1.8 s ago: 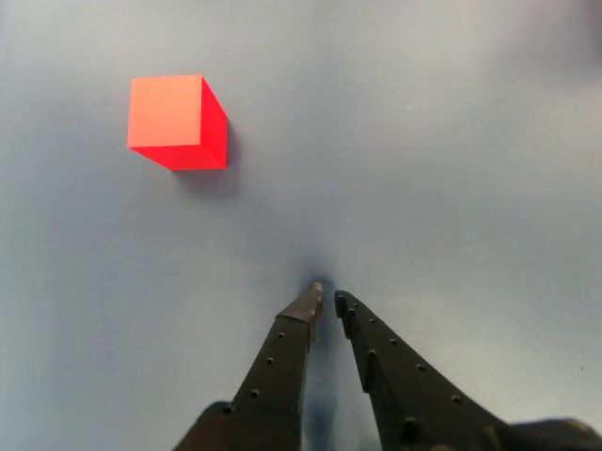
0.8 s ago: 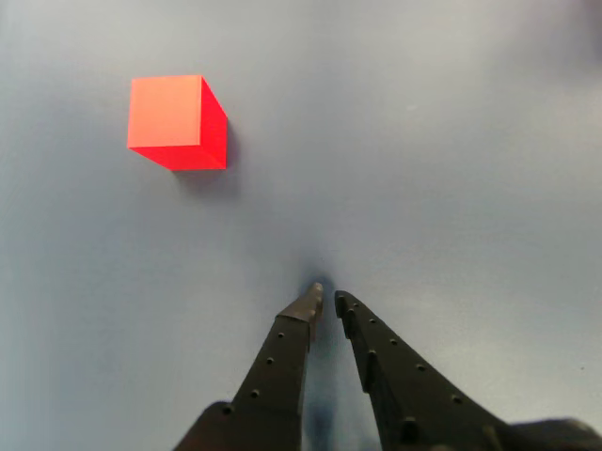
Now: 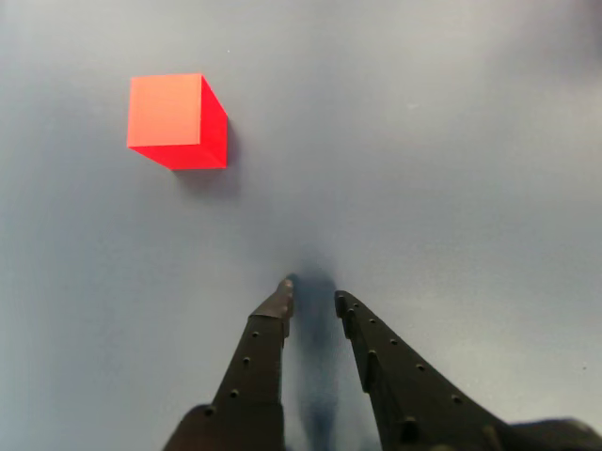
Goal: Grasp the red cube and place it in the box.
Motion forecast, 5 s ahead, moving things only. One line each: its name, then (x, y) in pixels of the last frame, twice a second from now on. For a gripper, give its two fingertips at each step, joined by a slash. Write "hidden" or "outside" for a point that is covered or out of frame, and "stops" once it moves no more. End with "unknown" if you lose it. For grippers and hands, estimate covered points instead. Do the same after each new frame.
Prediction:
red cube: (179, 123) (190, 150) (258, 182) (282, 207) (281, 222) (283, 248) (286, 275) (279, 279) (266, 286) (268, 290) (275, 290)
black robot gripper: (288, 281)/(340, 293) (251, 282)/(340, 293) (238, 283)/(340, 293) (205, 288)/(340, 293) (189, 291)/(340, 293) (176, 294)/(340, 293) (168, 296)/(340, 293) (167, 296)/(340, 293) (167, 296)/(340, 293) (172, 295)/(340, 293) (199, 290)/(340, 293)

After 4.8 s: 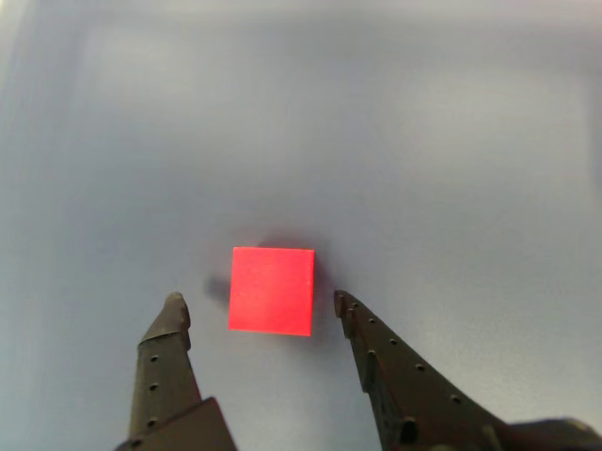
red cube: (272, 290) (280, 289) (304, 288) stops
black robot gripper: (176, 294)/(340, 293) (234, 283)/(340, 293) (259, 281)/(340, 293) stops

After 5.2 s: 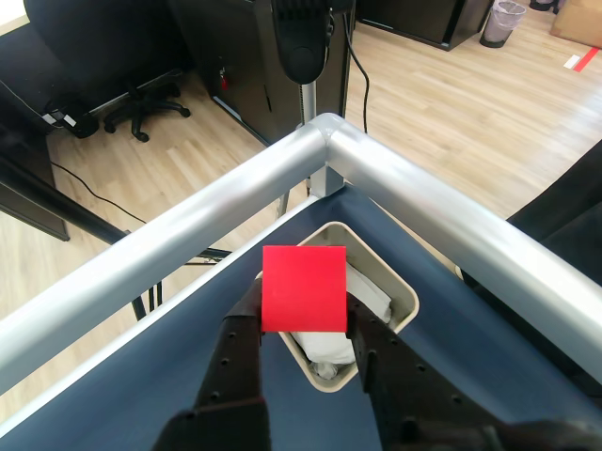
red cube: (304, 288) (304, 288) (304, 288) (303, 289) (300, 293) (313, 307) (314, 307) (315, 307) (388, 281) (479, 249) (545, 229)
black robot gripper: (259, 281)/(340, 293) (259, 281)/(340, 293) (259, 281)/(340, 293) (256, 282)/(340, 293) (218, 292)/(340, 293) (112, 316)/(340, 293) (174, 302)/(340, 293) (235, 287)/(340, 293) (280, 285)/(340, 293) (322, 286)/(340, 293) (322, 286)/(340, 293)

